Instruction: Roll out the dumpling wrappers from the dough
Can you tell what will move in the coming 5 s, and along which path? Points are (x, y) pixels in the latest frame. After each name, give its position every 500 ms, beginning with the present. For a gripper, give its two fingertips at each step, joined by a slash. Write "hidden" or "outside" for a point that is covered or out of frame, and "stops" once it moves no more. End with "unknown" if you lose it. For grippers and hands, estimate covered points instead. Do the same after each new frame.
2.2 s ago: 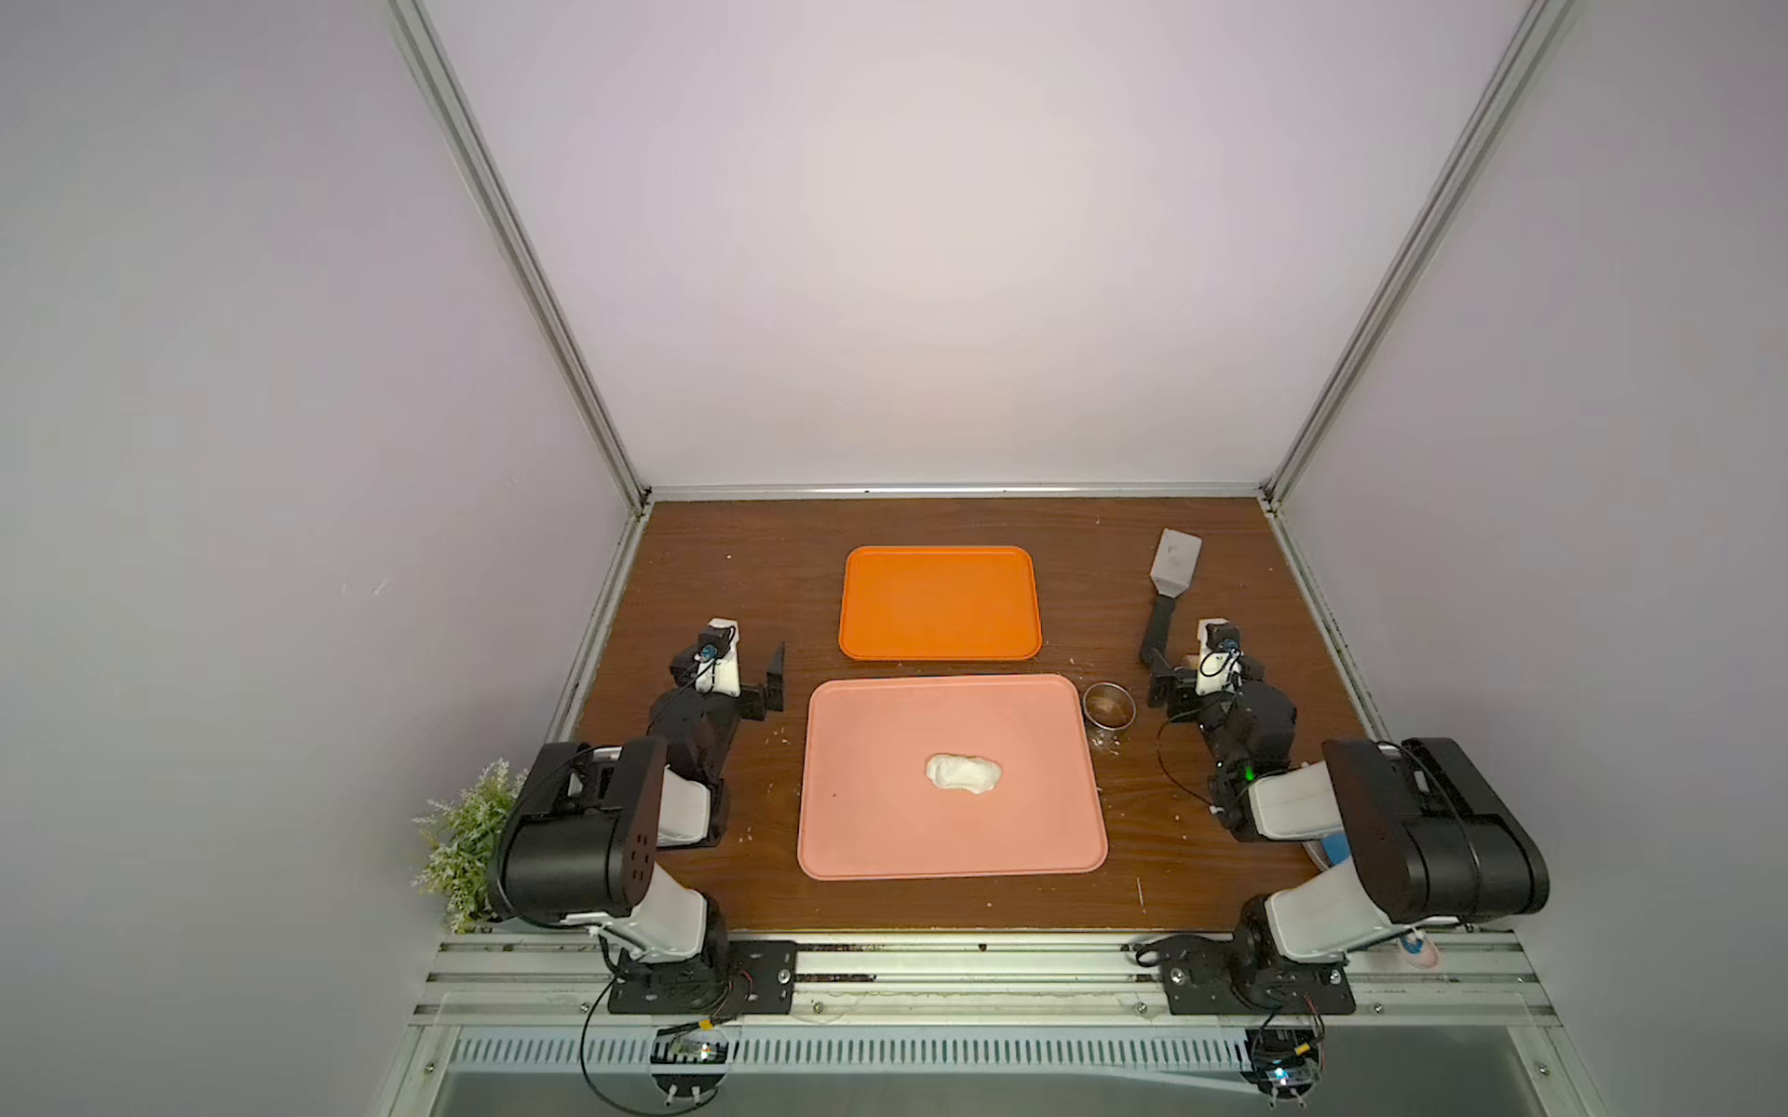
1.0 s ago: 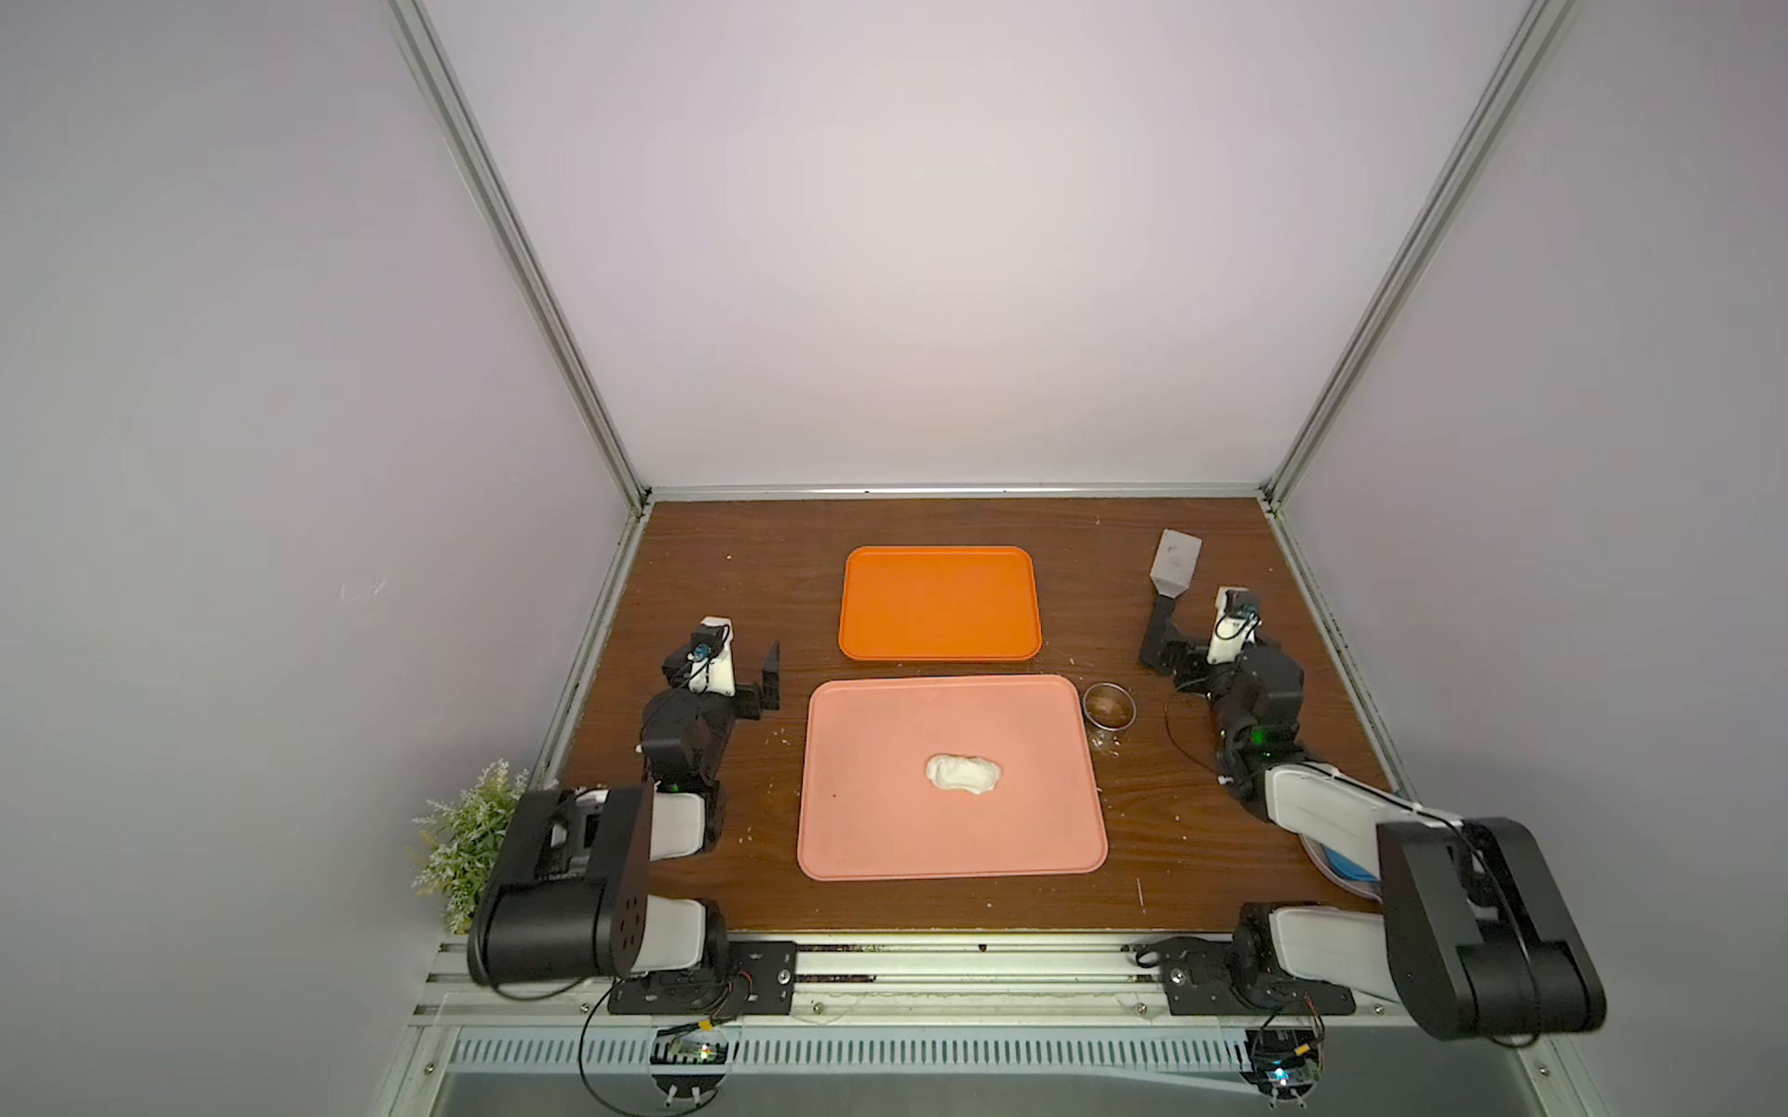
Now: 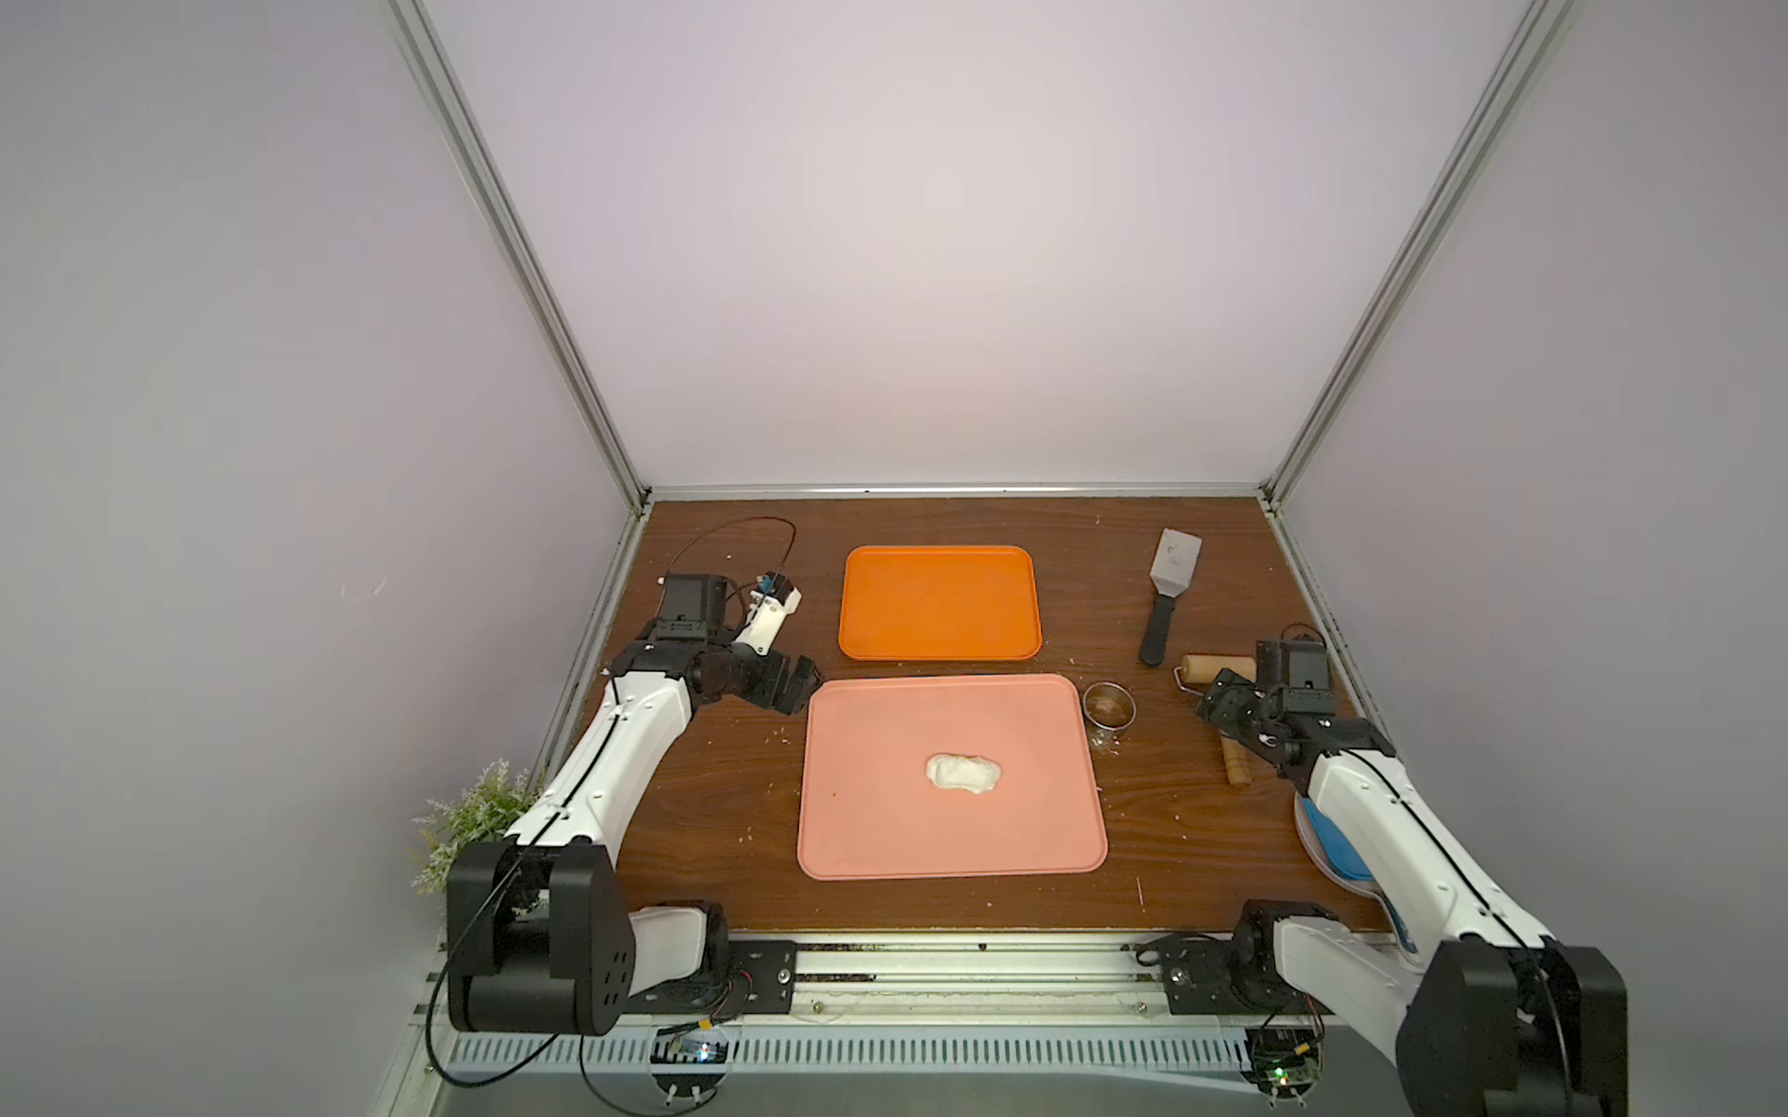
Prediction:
wooden dough roller: (1221, 709) (1221, 709) (1223, 706) (1224, 702) (1220, 702) (1217, 685) (1169, 635) (1042, 612) (924, 599) (898, 604) (910, 608)
robot's left gripper: (768, 653)/(822, 675) (785, 683)/(834, 705) (782, 682)/(832, 704) (781, 680)/(832, 703) (780, 680)/(831, 703) (780, 680)/(831, 702) (783, 649)/(833, 673) (816, 602)/(859, 631) (846, 625)/(871, 659) (855, 622)/(870, 639) (859, 616)/(869, 631)
robot's right gripper: (1210, 695)/(1266, 726) (1206, 715)/(1257, 745) (1194, 721)/(1230, 741) (1202, 718)/(1221, 727) (1201, 716)/(1220, 724) (1212, 707)/(1230, 716) (1158, 669)/(1176, 671) (1016, 640)/(1036, 633) (914, 652)/(935, 641) (890, 655)/(912, 645) (902, 669)/(923, 659)

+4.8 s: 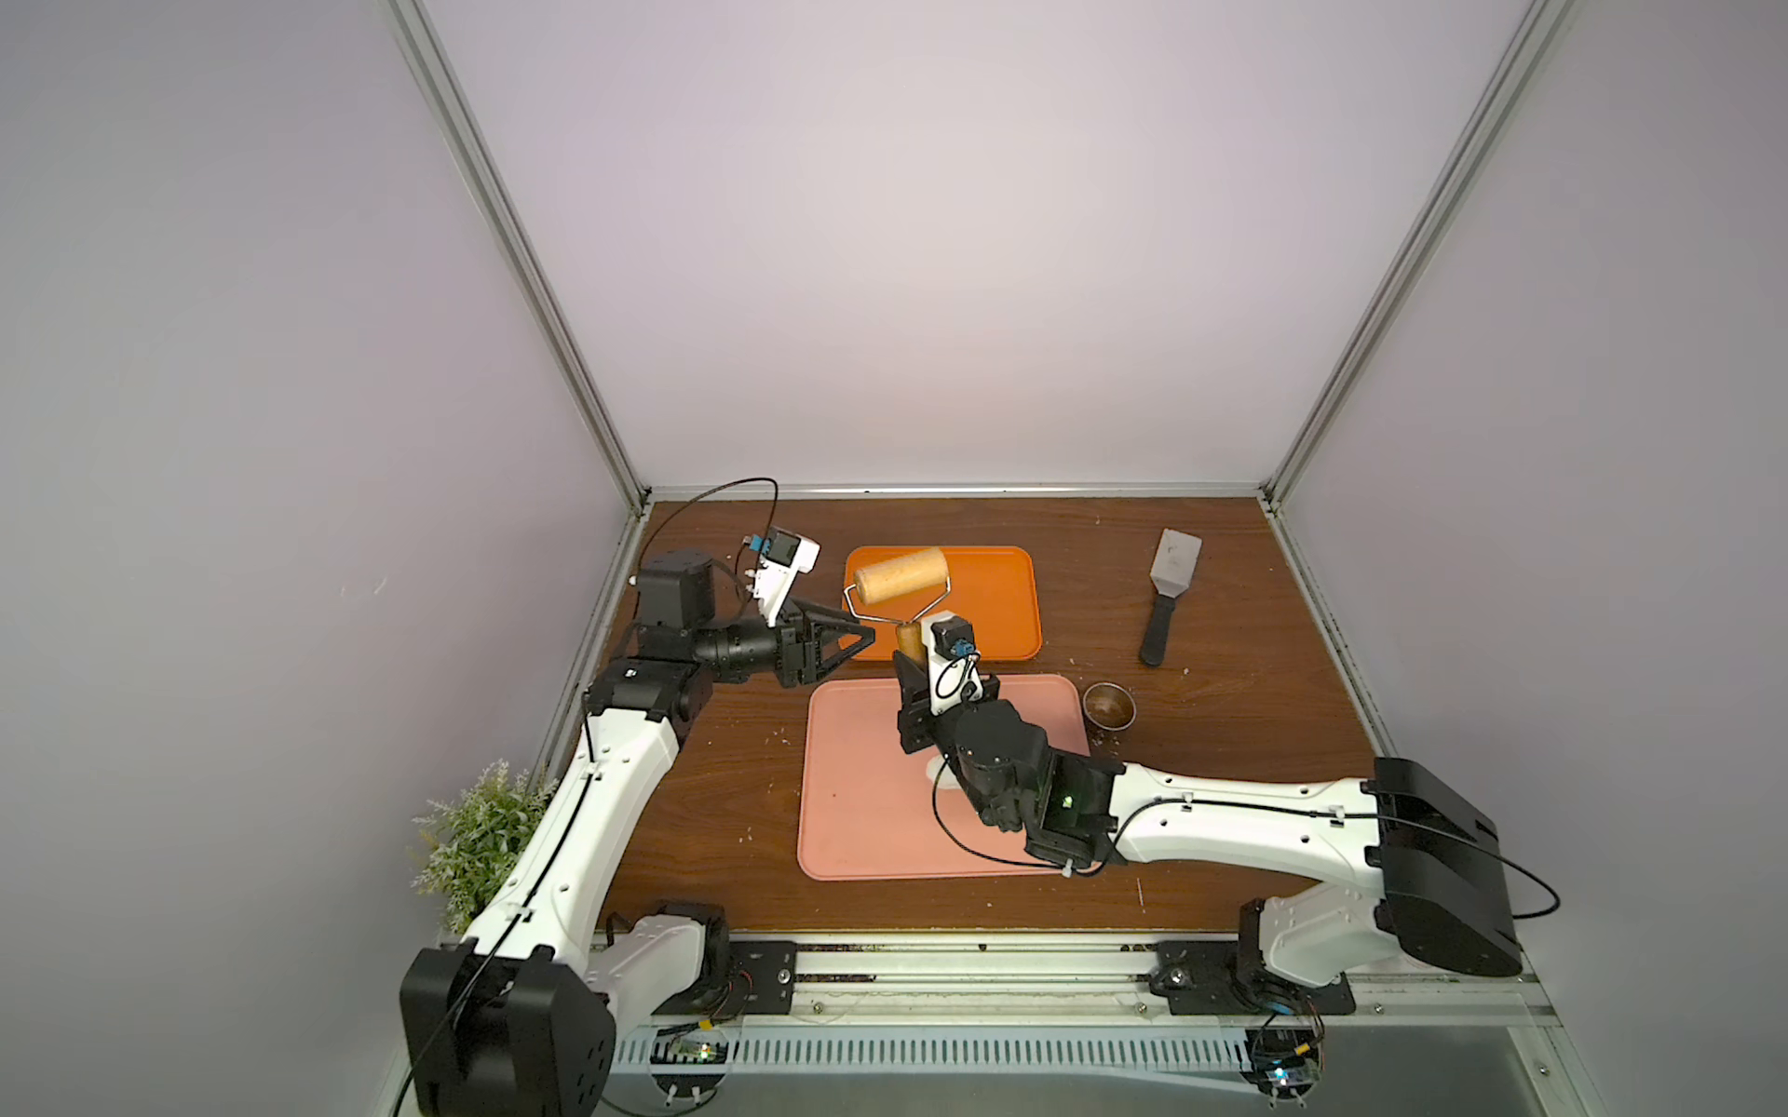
wooden dough roller: (902, 606) (922, 612) (969, 614) (928, 621) (897, 614) (897, 606) (858, 561) (853, 550) stops
robot's left gripper: (856, 625)/(868, 639) (861, 623)/(872, 645) (860, 644)/(871, 679) (864, 646)/(872, 667) (867, 630)/(871, 636) (870, 623)/(870, 624) (837, 575)/(837, 575) (826, 562)/(826, 562) stops
robot's right gripper: (893, 657)/(915, 647) (908, 662)/(929, 652) (954, 675)/(972, 663) (916, 683)/(935, 670) (887, 670)/(907, 657) (886, 661)/(907, 649) (897, 628)/(941, 609) (913, 624)/(932, 626) (886, 586)/(892, 590) stops

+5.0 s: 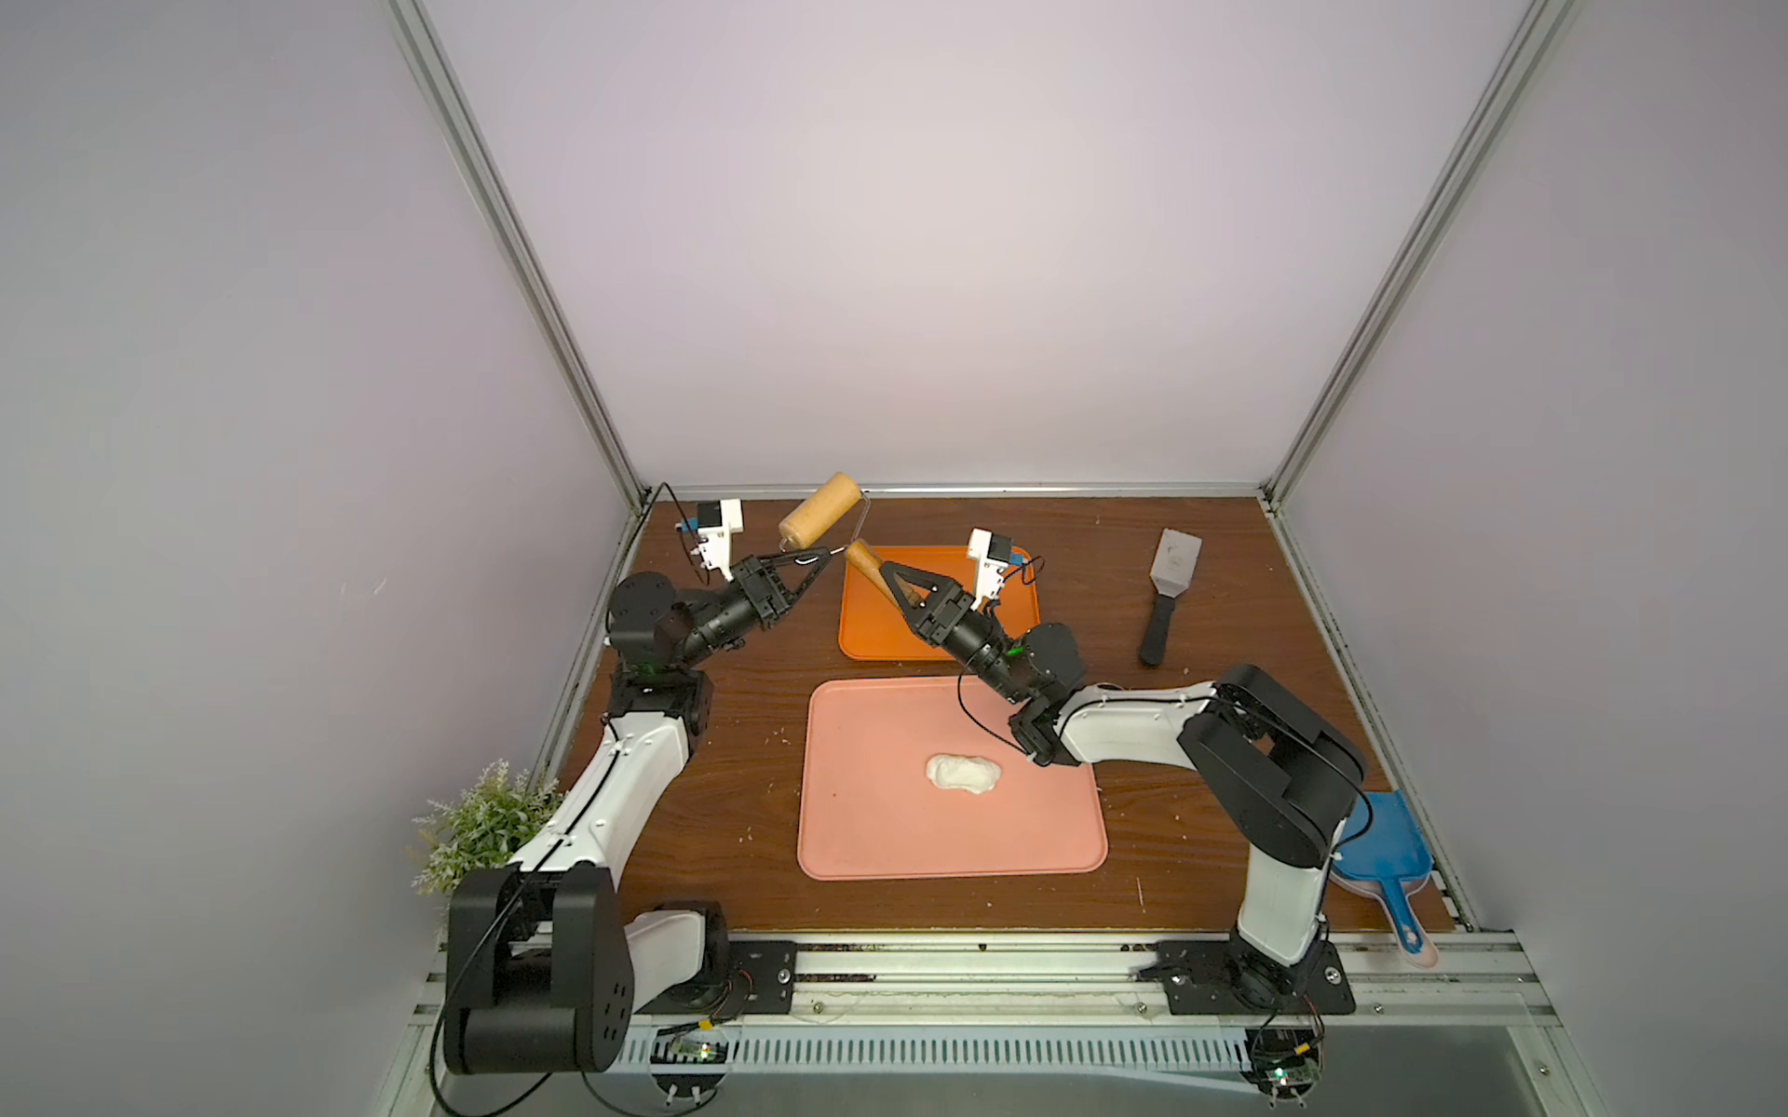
wooden dough roller: (849, 547) (848, 547) (847, 547) (847, 548) (849, 550) (849, 551) (847, 553) (892, 598) (949, 653) (988, 741) (998, 754)
robot's left gripper: (822, 560)/(822, 560) (821, 559)/(821, 558) (822, 562)/(822, 561) (823, 563)/(823, 563) (823, 564)/(823, 564) (823, 564)/(823, 564) (823, 565)/(823, 564) (819, 571)/(832, 560) (779, 592)/(829, 606) (801, 696)/(847, 720) (800, 710)/(839, 733)
robot's right gripper: (885, 576)/(886, 578) (872, 579)/(872, 580) (869, 582)/(870, 583) (874, 583)/(875, 584) (881, 579)/(881, 581) (880, 580)/(880, 582) (877, 583)/(877, 584) (893, 577)/(896, 580) (975, 589)/(989, 589) (987, 754)/(1003, 746) (991, 757)/(1008, 747)

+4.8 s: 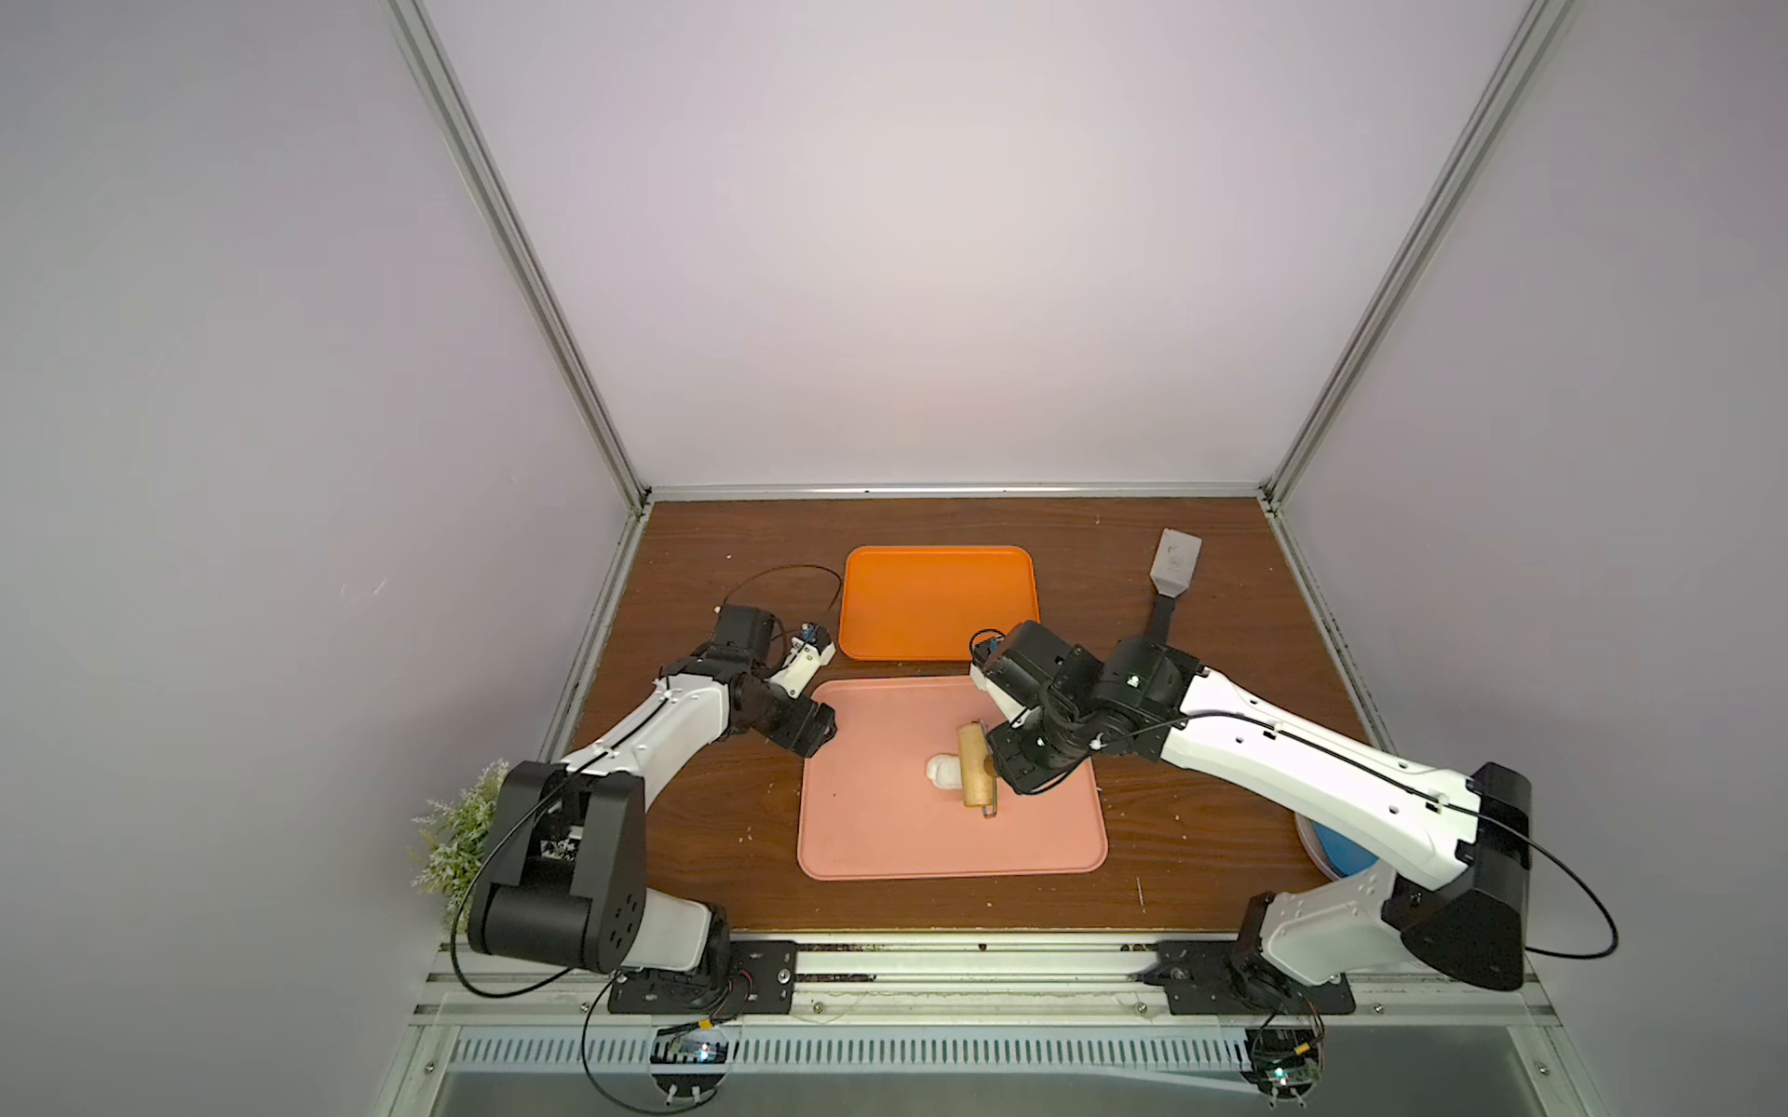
wooden dough roller: (1000, 760) (995, 746) (992, 746) (990, 746) (985, 744) (979, 742) (973, 740) (970, 743) (967, 748) (969, 744) (947, 765)
pink tray: (950, 776) (950, 776) (950, 776) (950, 776) (947, 777) (943, 778) (939, 779) (935, 784) (931, 789) (924, 804) (920, 805)
white dough: (964, 774) (961, 774) (960, 772) (959, 771) (955, 770) (948, 769) (942, 768) (939, 772) (936, 778) (931, 793) (928, 794)
robot's left gripper: (795, 703)/(838, 727) (806, 696)/(840, 716) (815, 696)/(842, 712) (819, 697)/(827, 701) (822, 696)/(826, 698) (822, 696)/(826, 698) (822, 689)/(826, 691) stops
robot's right gripper: (995, 766)/(1012, 756) (984, 757)/(1001, 746) (984, 750)/(1001, 740) (978, 746)/(996, 737) (979, 744)/(998, 737) (975, 748)/(993, 742) (968, 747)/(985, 743) (961, 743)/(977, 739) (961, 742)/(977, 736) (964, 742)/(980, 735) (938, 768)/(955, 760)

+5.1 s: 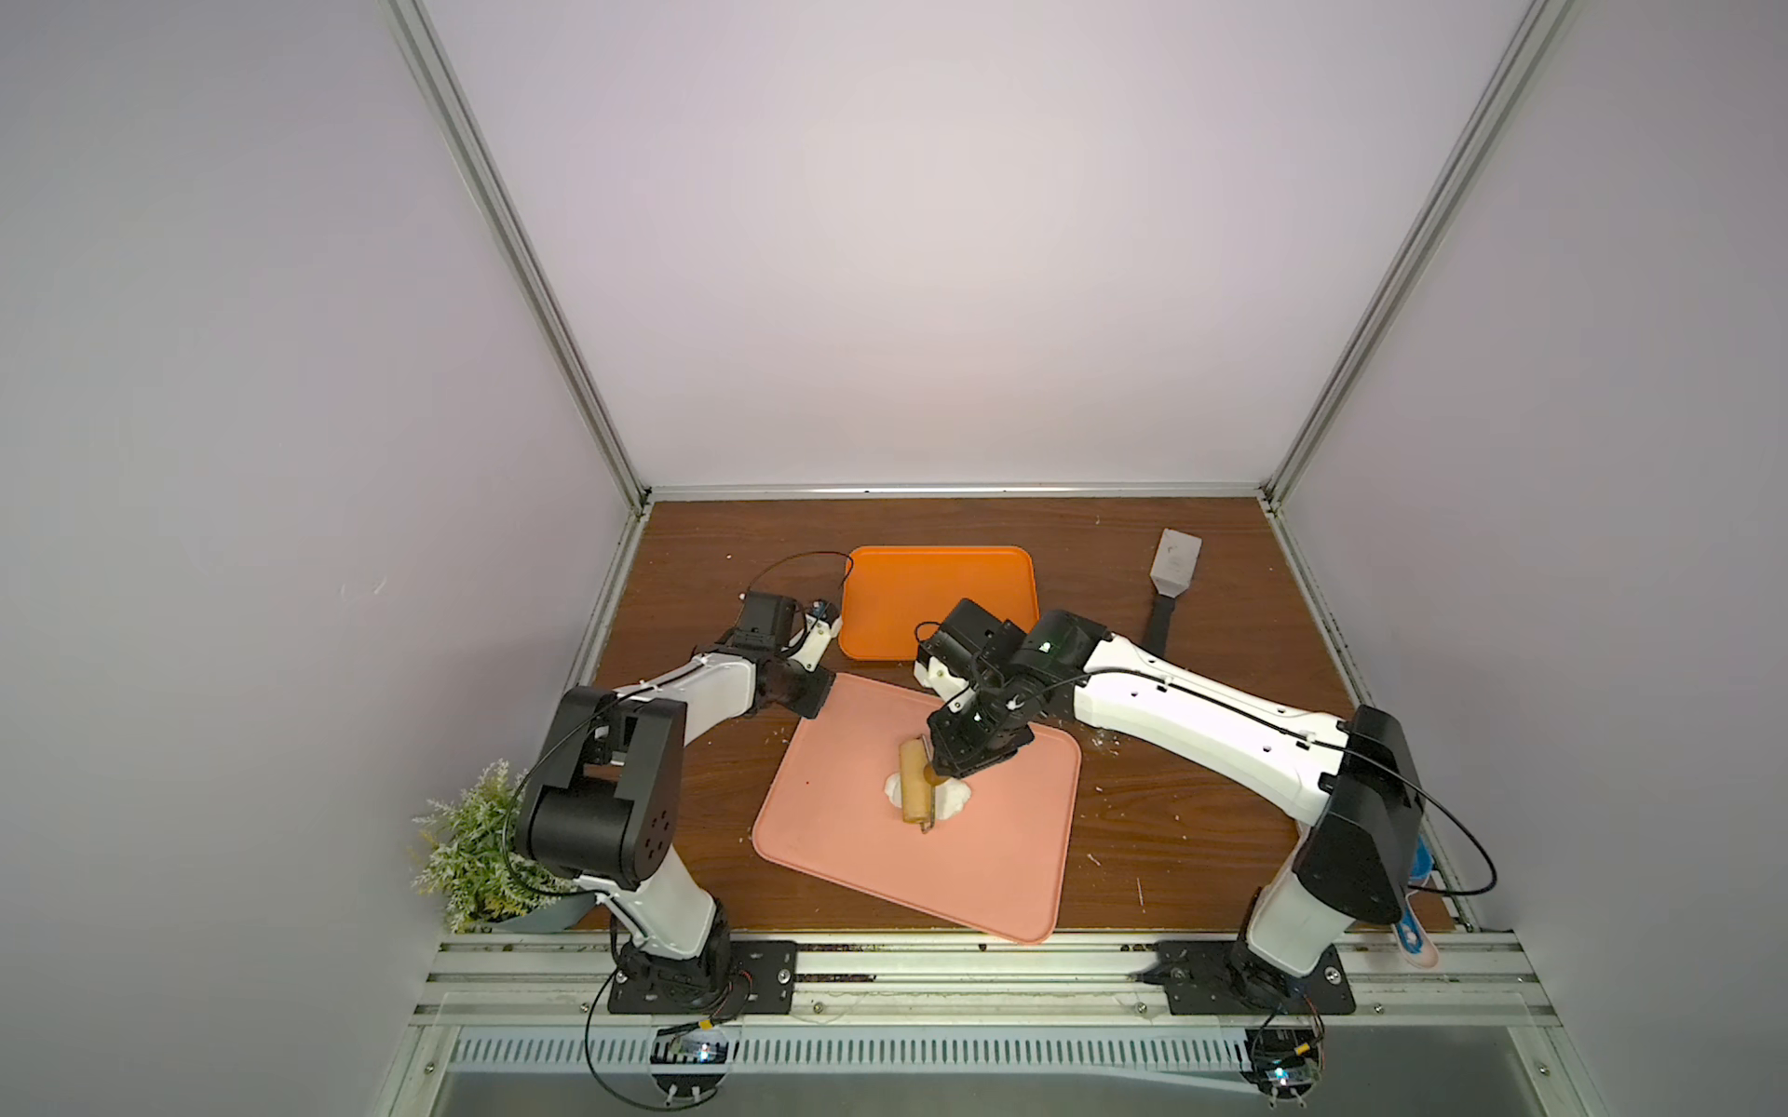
wooden dough roller: (942, 771) (947, 743) (933, 732) (936, 734) (939, 740) (939, 740) (970, 722) (972, 728) (963, 732) stops
pink tray: (919, 804) (902, 785) (902, 785) (902, 785) (902, 785) (930, 762) stops
white dough: (928, 793) (911, 774) (911, 774) (911, 774) (911, 774) (930, 757) stops
robot's left gripper: (820, 681)/(822, 682) (790, 680)/(792, 680) (763, 671)/(813, 693) (787, 662)/(817, 686) (800, 664)/(813, 675) (806, 680)/(807, 681) (810, 692)/(810, 693) stops
robot's right gripper: (937, 767)/(953, 759) (939, 745)/(956, 738) (925, 731)/(942, 724) (933, 734)/(949, 727) (936, 739)/(953, 732) (936, 739)/(952, 732) (960, 723)/(976, 718) (962, 735)/(978, 728) (951, 732)/(967, 724) stops

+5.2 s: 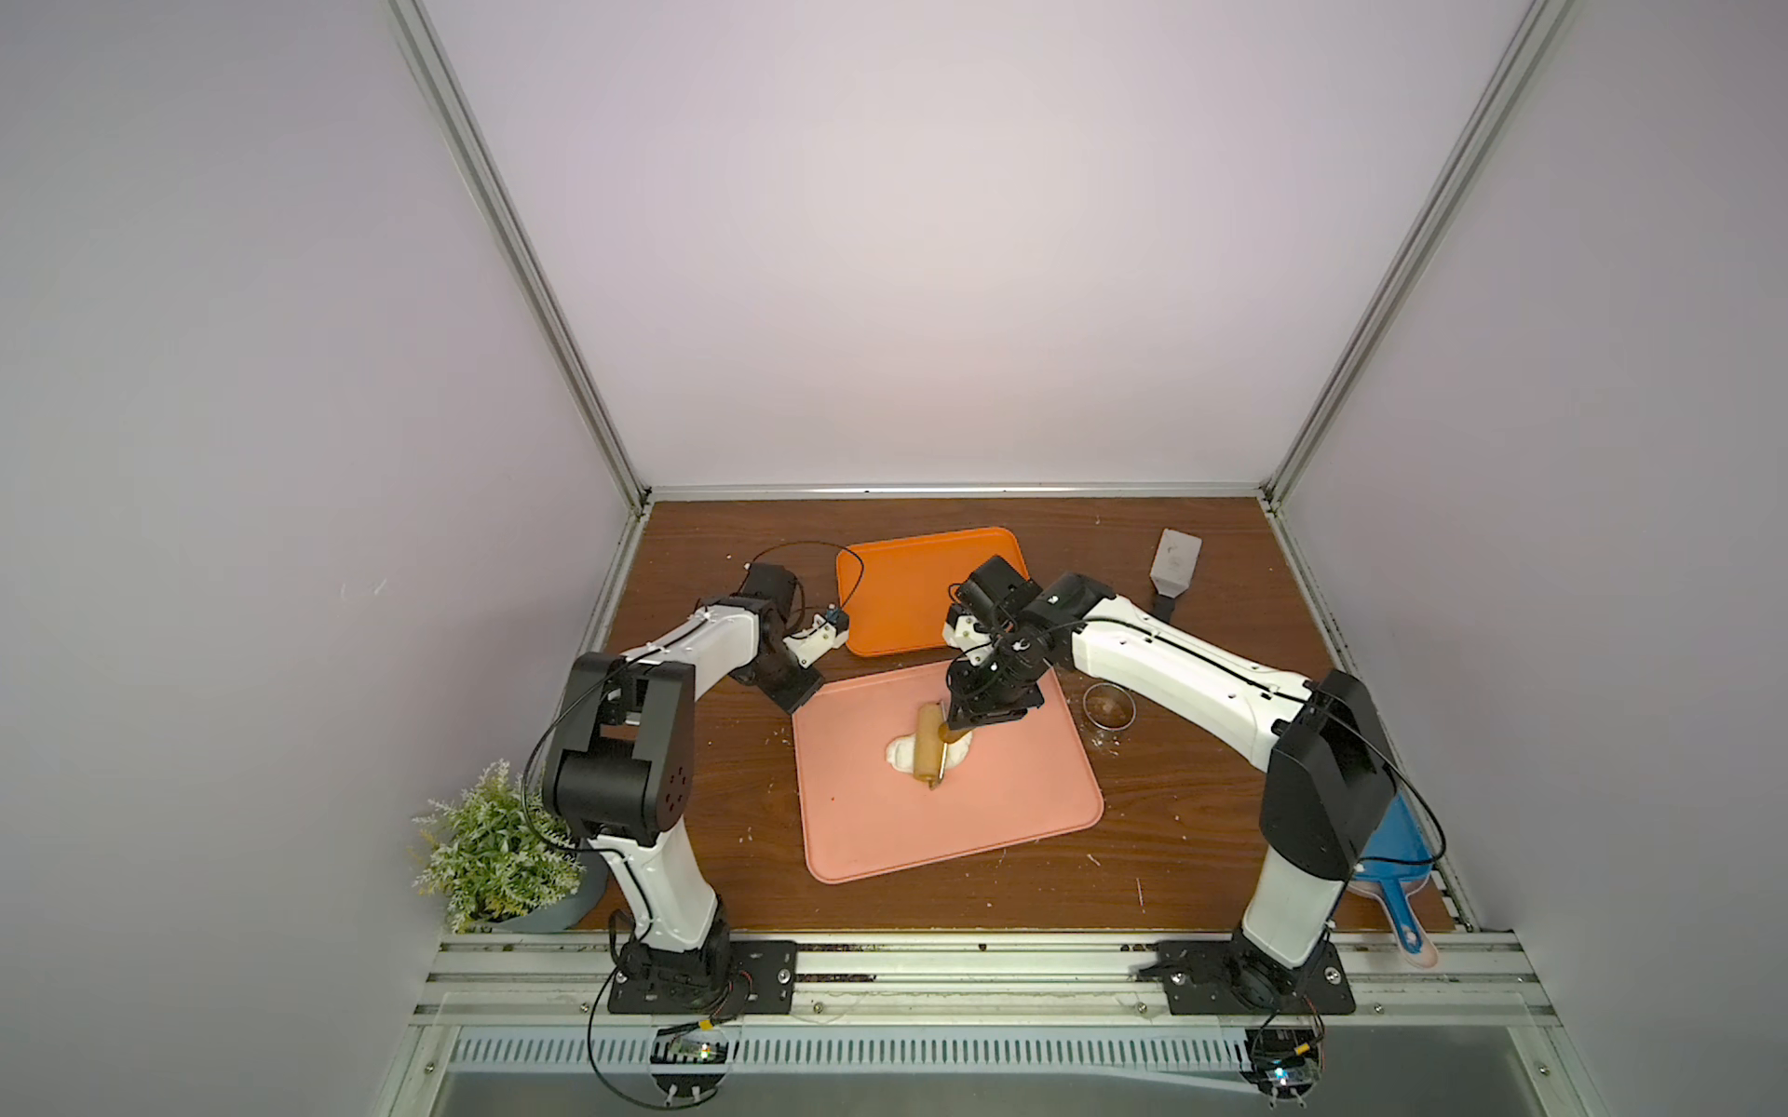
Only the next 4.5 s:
robot's right gripper: (947, 738)/(963, 735) (945, 733)/(960, 727) (948, 733)/(964, 726) (935, 733)/(950, 726) (927, 736)/(943, 729) (924, 740)/(940, 735) (921, 735)/(937, 730) (926, 733)/(942, 725) (916, 728)/(932, 720) (911, 733)/(926, 727)

